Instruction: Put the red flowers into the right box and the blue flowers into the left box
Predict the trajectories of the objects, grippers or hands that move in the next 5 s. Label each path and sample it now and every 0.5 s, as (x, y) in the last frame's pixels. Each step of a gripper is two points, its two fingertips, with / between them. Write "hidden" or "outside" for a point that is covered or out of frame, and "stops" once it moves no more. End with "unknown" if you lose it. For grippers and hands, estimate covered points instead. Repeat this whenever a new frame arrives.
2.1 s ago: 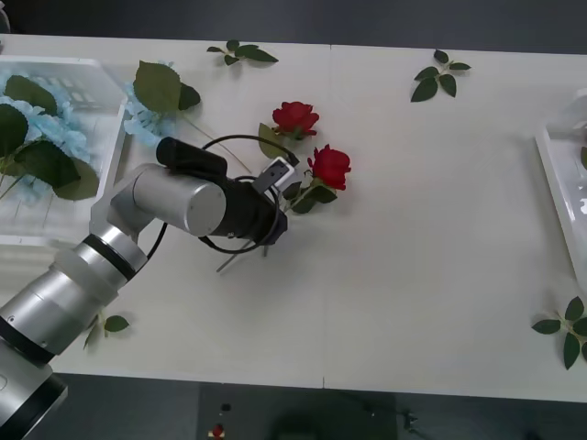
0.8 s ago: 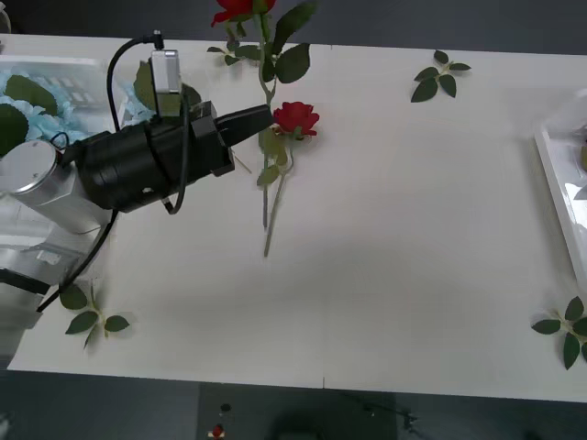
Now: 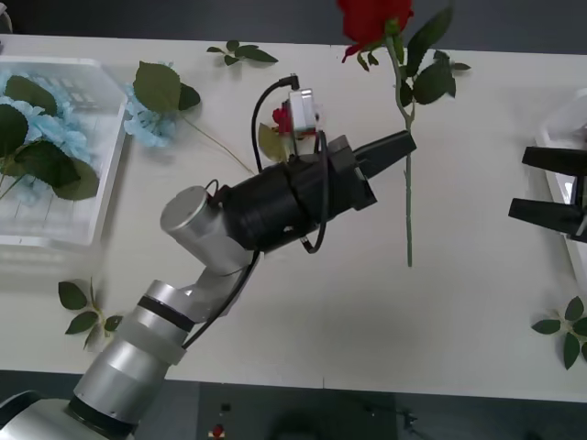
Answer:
red rose with dark leaves: (404, 101) (423, 105) (435, 109) (437, 114) (438, 116) (436, 111) (464, 94) (538, 53) hidden hidden hidden
robot's left gripper: (413, 136)/(413, 136) (438, 145)/(438, 145) (448, 140)/(447, 140) (449, 143)/(449, 143) (450, 151)/(449, 151) (447, 148)/(447, 148) (451, 132)/(438, 131) (329, 143)/(325, 136) (214, 104)/(197, 108) (234, 128)/(199, 134) (228, 120)/(198, 146)
robot's right gripper: (512, 201)/(524, 156) (495, 224)/(495, 186) (459, 206)/(456, 185) (429, 204)/(427, 187) (408, 204)/(408, 191) (415, 195)/(415, 195) (444, 170)/(444, 170) (536, 127)/(536, 127) outside outside outside

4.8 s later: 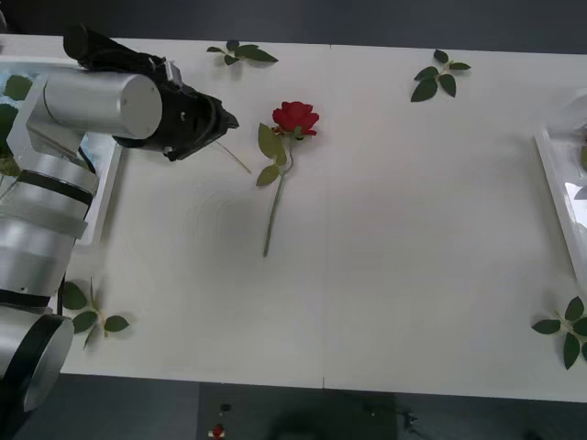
blue hydrangea: (174, 112) (174, 112) (174, 112) (174, 112) (174, 112) (175, 119) (177, 128) (173, 162) (172, 179) (170, 176) (167, 170)
robot's left gripper: (233, 123)/(200, 144) (216, 124)/(181, 151) (184, 108)/(156, 141) (199, 123)/(168, 152) (219, 134)/(187, 156) (207, 142)/(204, 144) (205, 158)/(205, 158) (183, 208)/(183, 208) (180, 183)/(146, 196) (184, 165)/(140, 175) (172, 184)/(156, 187)
robot's right gripper: outside outside outside (573, 164)/outside (526, 163)/(559, 158) (521, 164)/(554, 158) (528, 167)/(545, 157) (533, 201)/(535, 170) (545, 219)/(536, 169) (544, 218)/(533, 168) (543, 218)/(531, 168)

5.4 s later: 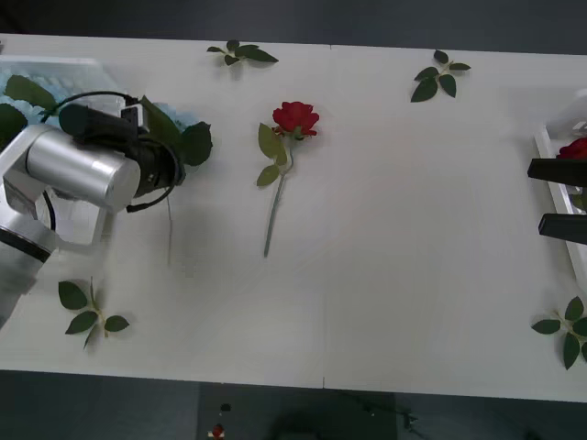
blue hydrangea: (165, 165) (96, 71) (5, 27) hidden (9, 133) stops
red rose with light leaves: (286, 167) (286, 167) (286, 167) (286, 167) (286, 167) (286, 167) (286, 167) (286, 167) (286, 167) (283, 167) (266, 180)
robot's left gripper: (167, 169)/(167, 169) (95, 87)/(95, 87) outside outside (83, 91)/(25, 77) (228, 146)/(175, 136) (277, 157)/(232, 149) (297, 187)/(256, 173) (289, 189)/(269, 181) (275, 186)/(272, 184) (245, 200)/(245, 199)

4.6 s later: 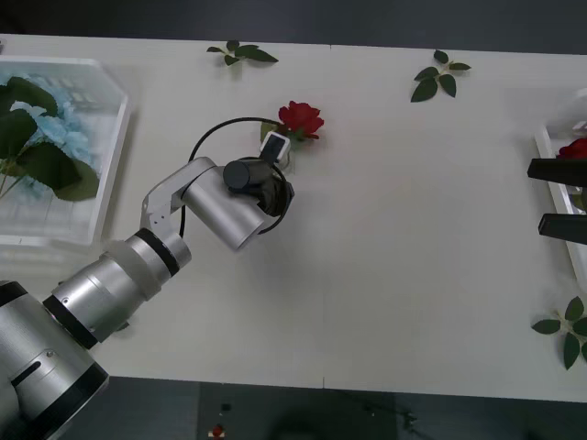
red rose with light leaves: (283, 167) (262, 183) (241, 198) (237, 202) (237, 202) (236, 199) (227, 150) (212, 85) (224, 86) (288, 107) (365, 120)
robot's left gripper: (273, 185)/(273, 185) (236, 206)/(236, 206) (234, 227)/(207, 214) (247, 181)/(203, 165) (264, 189)/(222, 176) (250, 195)/(233, 189) (251, 167)/(251, 167) (218, 70)/(218, 70) (183, 63)/(183, 63) (303, 122)/(303, 122) (376, 121)/(376, 120)
robot's right gripper: (543, 218)/(531, 168) (543, 218)/(531, 168) (543, 218)/(531, 168) (543, 218)/(531, 168) (543, 218)/(531, 168) (543, 218)/(531, 168) (535, 234)/(522, 190) (542, 202)/(532, 168) (508, 223)/(504, 198) (475, 229)/(469, 203) (446, 239)/(450, 207)

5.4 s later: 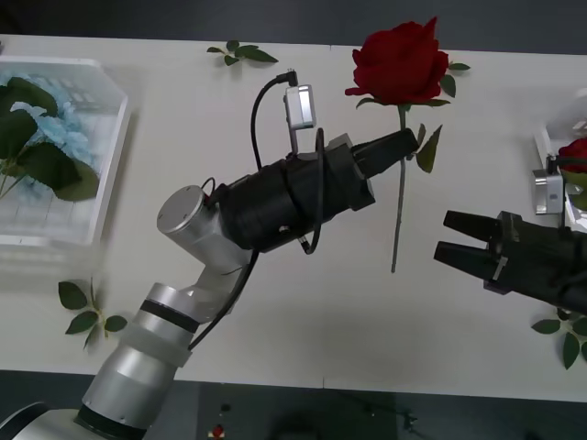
red rose with light leaves: (401, 126) (432, 120) (438, 124) (440, 127) (441, 129) (461, 123) (508, 106) hidden hidden hidden hidden
robot's left gripper: (416, 135)/(416, 134) (453, 128)/(452, 128) (453, 130)/(453, 130) (452, 129)/(451, 129) (454, 127)/(445, 126) (397, 102)/(378, 102) (223, 100)/(215, 96) (105, 102)/(93, 96) (158, 150)/(145, 127) (227, 180)/(215, 149) (200, 192)/(200, 165)
robot's right gripper: (435, 246)/(443, 218) (398, 245)/(405, 221) (380, 244)/(388, 222) (379, 236)/(383, 227) (378, 228)/(379, 228) (381, 221)/(382, 220) (443, 200)/(443, 200) outside outside outside outside

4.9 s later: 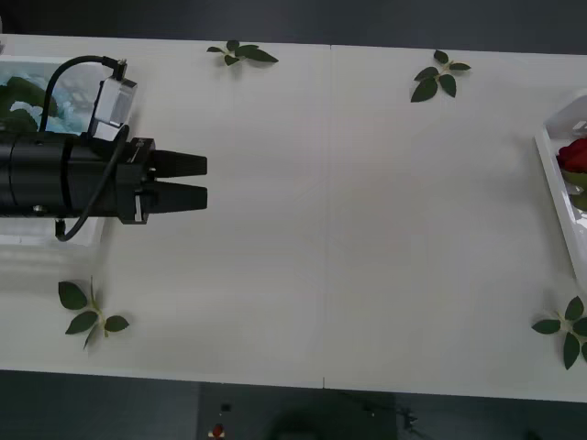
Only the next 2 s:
robot's right gripper: outside outside outside outside (532, 245)/(527, 193)

